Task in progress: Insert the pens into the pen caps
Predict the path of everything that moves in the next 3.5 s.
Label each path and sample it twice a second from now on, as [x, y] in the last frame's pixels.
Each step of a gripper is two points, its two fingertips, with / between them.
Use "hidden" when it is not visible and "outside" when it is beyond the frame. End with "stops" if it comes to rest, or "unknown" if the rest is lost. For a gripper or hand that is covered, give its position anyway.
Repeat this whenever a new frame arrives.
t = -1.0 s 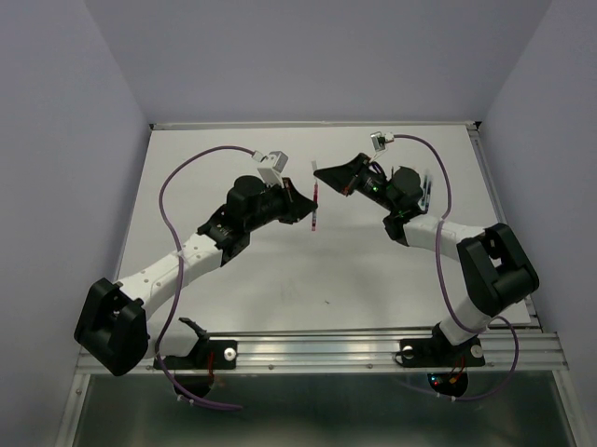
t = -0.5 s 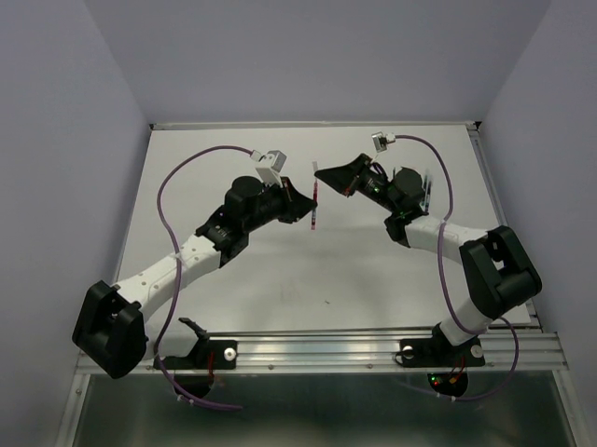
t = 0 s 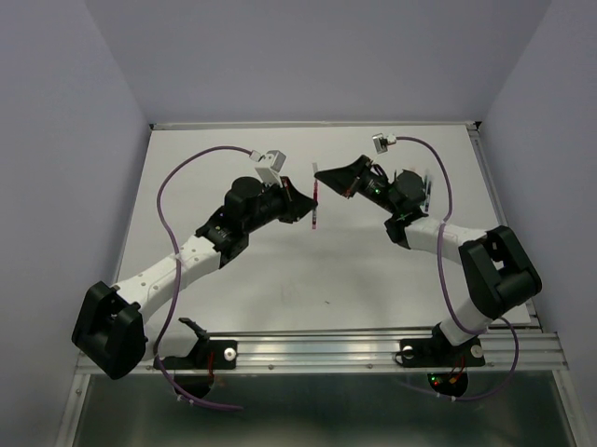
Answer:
red pen: [315, 201] [317, 200] [319, 196] [323, 188] [327, 171] hidden hidden hidden
clear pen cap: [315, 172] [318, 170] [320, 168] [324, 161] [324, 144] hidden hidden hidden
robot's left gripper: [314, 200]/[314, 200] [316, 199]/[316, 199] [320, 194]/[320, 194] [320, 185]/[320, 185] [324, 166]/[324, 166] [303, 125]/[303, 125] [306, 134]/[306, 134] [290, 150]/[312, 148]
robot's right gripper: [315, 173]/[316, 173] [318, 170]/[319, 169] [319, 171]/[319, 170] [321, 167]/[322, 167] [323, 153]/[324, 153] [312, 174]/[312, 174] [313, 180]/[313, 180] [333, 165]/[354, 164]

